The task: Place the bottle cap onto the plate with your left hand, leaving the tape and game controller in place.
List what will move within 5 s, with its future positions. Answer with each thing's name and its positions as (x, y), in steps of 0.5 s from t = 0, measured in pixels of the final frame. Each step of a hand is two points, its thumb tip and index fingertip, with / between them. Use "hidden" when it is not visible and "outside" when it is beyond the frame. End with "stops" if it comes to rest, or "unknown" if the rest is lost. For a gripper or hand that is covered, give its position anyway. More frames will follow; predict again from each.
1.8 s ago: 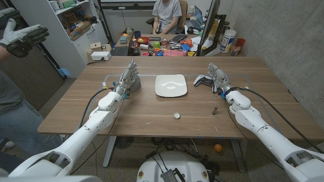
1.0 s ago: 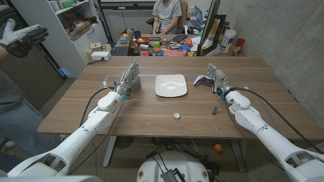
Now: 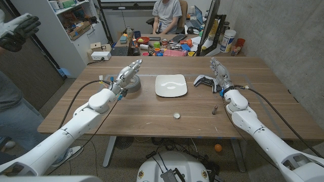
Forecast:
left robot hand: (139, 69)/(142, 60) (145, 67)/(143, 58) (150, 68)/(146, 57) (150, 78)/(152, 62) (149, 87)/(158, 70) (150, 93)/(163, 77) (154, 98)/(169, 84) (159, 102)/(174, 91) (165, 106)/(179, 97) (166, 112)/(181, 103) (167, 114)/(180, 106)
right robot hand: (211, 66)/(213, 58) (212, 63)/(213, 54) (213, 61)/(214, 51) (212, 59)/(214, 49) (212, 56)/(214, 47) (213, 52)/(215, 43) (215, 48)/(218, 37) (215, 44)/(217, 33) (215, 40)/(217, 29) (216, 38)/(218, 27) (217, 36)/(219, 24)
gloved human hand: (1, 10)/(30, 14) (0, 9)/(28, 12) (0, 7)/(27, 9) (0, 6)/(26, 7) (0, 3)/(26, 3) (0, 0)/(24, 0) (1, 0)/(26, 0) stops

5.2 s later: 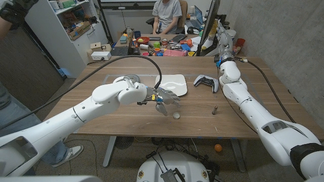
left robot hand: (167, 115)/(180, 107) (168, 117)/(181, 109) (170, 118)/(181, 111) (170, 119)/(181, 112) (171, 119)/(181, 112) (172, 119)/(181, 112) (172, 120)/(182, 112) (173, 120)/(182, 112) (174, 120)/(183, 112) stops
right robot hand: (217, 35)/(220, 23) (219, 35)/(222, 23) (222, 36)/(225, 24) (223, 37)/(226, 26) (225, 38)/(228, 27) (225, 38)/(229, 27) (226, 39)/(230, 28) (226, 40)/(230, 29) (227, 41)/(232, 30) (228, 42)/(234, 31) (229, 42)/(234, 31)
gloved human hand: (2, 0)/(28, 0) (2, 0)/(29, 0) (3, 0)/(30, 0) (3, 0)/(31, 0) (3, 0)/(32, 0) (3, 0)/(32, 0) (2, 0)/(33, 0) (2, 0)/(34, 0) (3, 0)/(36, 0) stops

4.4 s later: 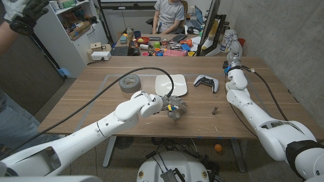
robot's right hand: (231, 29) (231, 30) (231, 31) (231, 31) (231, 31) (232, 30) (233, 30) (234, 30) (234, 29) (235, 31) (238, 33)

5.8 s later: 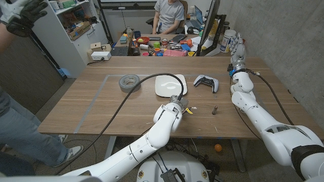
small silver bottle cap: hidden hidden hidden hidden hidden (158, 89) (162, 87) (167, 86) (170, 86) stops
left robot hand: (178, 113)/(183, 109) (174, 106)/(180, 102) (168, 99)/(174, 95) (162, 95)/(167, 91) (158, 93)/(162, 89) (156, 91)/(160, 88) (161, 89)/(164, 86) (166, 89)/(168, 85) (169, 88)/(172, 84) (170, 88)/(174, 81) (167, 81)/(171, 74)
right robot hand: (231, 44)/(239, 33) (231, 43)/(237, 31) (229, 44)/(234, 32) (227, 46)/(231, 35) (226, 48)/(230, 37) (226, 51)/(230, 40) (228, 53)/(233, 43) (232, 54)/(237, 44) (234, 55)/(239, 45) (234, 56)/(240, 46) (232, 54)/(237, 44)
gloved human hand: (1, 0)/(35, 0) (0, 0)/(31, 0) (0, 0)/(30, 0) (1, 0)/(33, 1) (4, 0)/(37, 4) (7, 1)/(42, 7) (11, 3)/(47, 10) (15, 6)/(49, 14) (14, 7)/(49, 14) (8, 5)/(43, 12) (0, 3)/(35, 9)

